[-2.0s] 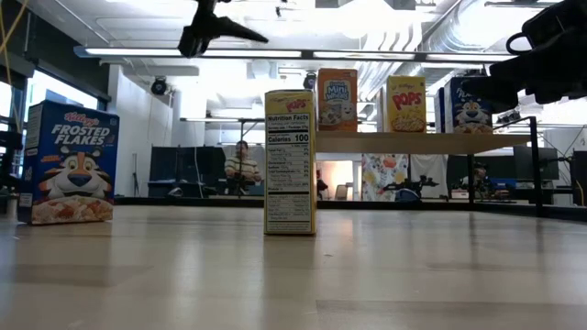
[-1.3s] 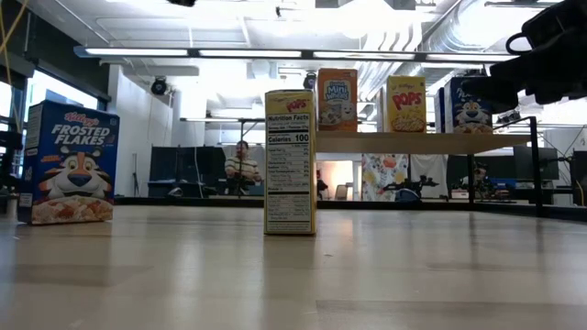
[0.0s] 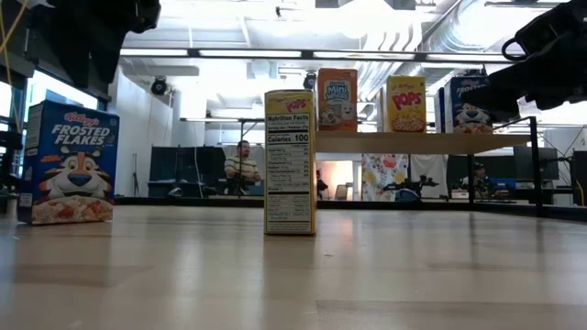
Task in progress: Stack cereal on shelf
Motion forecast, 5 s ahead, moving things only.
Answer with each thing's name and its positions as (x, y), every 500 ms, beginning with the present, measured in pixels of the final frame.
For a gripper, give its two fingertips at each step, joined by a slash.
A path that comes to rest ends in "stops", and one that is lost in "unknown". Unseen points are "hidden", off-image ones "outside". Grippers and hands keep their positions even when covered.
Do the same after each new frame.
blue Frosted Flakes cereal box: (70, 163) (70, 163) (70, 163) (70, 163) (70, 163) (71, 163) (70, 161) (72, 153) (82, 146) (96, 135) (150, 81)
robot's left gripper: (86, 89)/(110, 84) (84, 89)/(108, 84) (82, 101)/(106, 101) (75, 111)/(97, 118) (71, 122)/(92, 132) (69, 130)/(87, 142) (72, 131)/(83, 140) (74, 128)/(84, 135) (82, 120)/(93, 124) (97, 113)/(108, 113) (145, 65)/(155, 56)
robot's right gripper: (485, 81)/(460, 98) (485, 81)/(460, 98) (485, 81)/(460, 98) (485, 81)/(460, 99) (485, 82)/(460, 99) (484, 82)/(460, 100) (484, 82)/(460, 100) (482, 80)/(459, 101) (479, 55)/(456, 80) (475, 38)/(453, 64) (479, 8)/(455, 37)

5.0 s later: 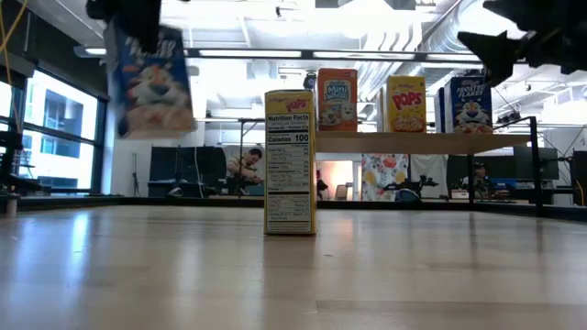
blue Frosted Flakes cereal box: (150, 81) (192, 59) (233, 38) (274, 16) (291, 26) (306, 21) (319, 13) (329, 6) (330, 6) (330, 6) (324, 11)
robot's left gripper: (145, 65)/(155, 56) (199, 23)/(207, 7) (242, 16)/(249, 0) (263, 10)/outside (281, 20)/(285, 5) (290, 18)/(294, 3) (300, 10)/outside outside stops
robot's right gripper: (479, 8)/(455, 37) outside/(465, 3) outside outside/(404, 1) outside outside outside outside/(323, 3) outside/(324, 1) outside/(324, 0) outside

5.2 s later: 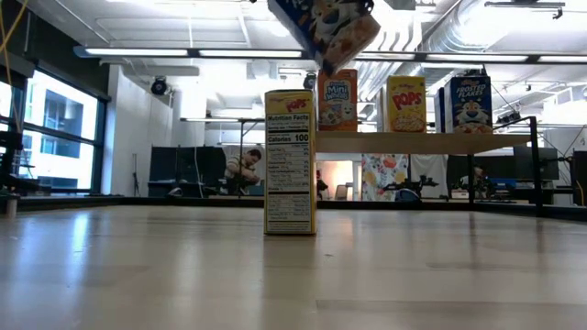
blue Frosted Flakes cereal box: (320, 15) (317, 19) (315, 24) (318, 27) (341, 29) (374, 27) (426, 31) (464, 50) (470, 49) (464, 38) (462, 36)
robot's left gripper: (306, 6)/outside (300, 14)/(301, 1) (300, 14)/(301, 1) (299, 17)/outside (298, 16)/outside (300, 8)/outside (292, 7)/outside (262, 13)/outside (235, 48)/(232, 29) (199, 74)/(191, 56) (172, 92)/(160, 75)
robot's right gripper: outside/(309, 7) outside outside outside/(307, 1) outside/(318, 8) outside/(352, 1) outside/(405, 10) (448, 27)/(447, 37) (459, 12)/(456, 25) (457, 8)/(455, 20) (454, 4)/(452, 16)

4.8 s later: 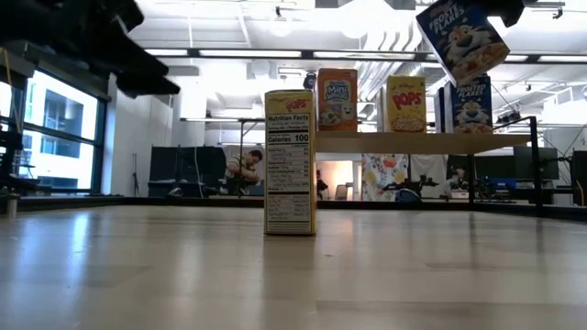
blue Frosted Flakes cereal box: (462, 37) (462, 36) (462, 35) (463, 35) (472, 39) (490, 51) (491, 67) (482, 78) (482, 84) (481, 81) (476, 76)
robot's left gripper: (181, 89)/(171, 72) (162, 99)/(148, 83) (158, 103)/(145, 89) (159, 103)/(142, 90) (159, 104)/(142, 91) (159, 104)/(142, 91) (159, 104)/(142, 91) (159, 104)/(142, 91) (159, 104)/(142, 91) (159, 105)/(142, 91) (158, 110)/(144, 85)
robot's right gripper: (454, 5)/(453, 17) (454, 3)/(452, 16) (454, 3)/(452, 16) (454, 3)/(453, 16) (460, 3)/(457, 15) (485, 21)/(482, 30) (479, 49)/(481, 56) (469, 52)/(474, 59) (471, 56)/(476, 62) (470, 52)/(476, 57) (468, 49)/(473, 53)

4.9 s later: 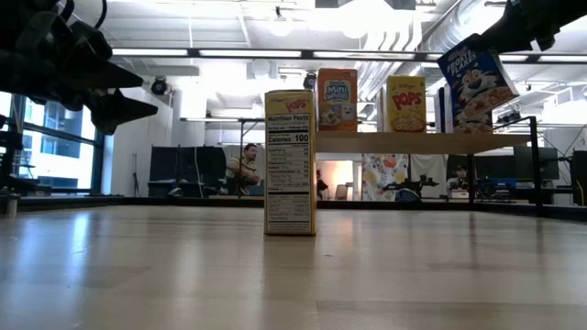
blue Frosted Flakes cereal box: (477, 77) (474, 72) (472, 66) (469, 80) (464, 93) (464, 95) (463, 95) (463, 95) (457, 87) (454, 84) (437, 94)
robot's right gripper: (468, 49)/(473, 53) (466, 45)/(470, 49) (465, 36)/(467, 40) (463, 50)/(467, 54) (453, 70)/(459, 73) (453, 68)/(459, 70) (453, 72)/(460, 74) (454, 73)/(461, 75) (449, 60)/(452, 66) (447, 53)/(447, 64) (425, 63)/(427, 72)

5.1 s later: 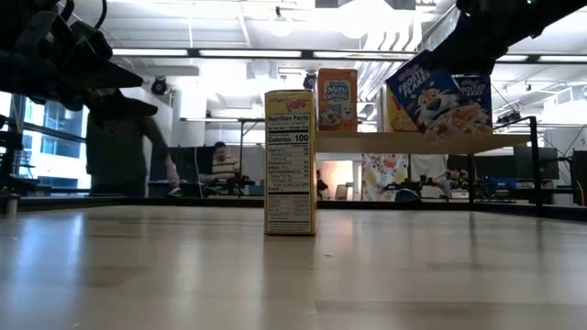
blue Frosted Flakes cereal box: (433, 96) (408, 102) (368, 94) (337, 103) (327, 126) (325, 149) (324, 171) (319, 174) stops
robot's right gripper: (420, 66)/(423, 75) (399, 73)/(402, 81) (362, 65)/(365, 74) (334, 77)/(338, 85) (318, 92)/(324, 99) (312, 126)/(319, 131) (319, 142)/(327, 147) (325, 160)/(336, 166) (334, 145)/(347, 151) (343, 112)/(352, 120) (332, 100)/(339, 106)

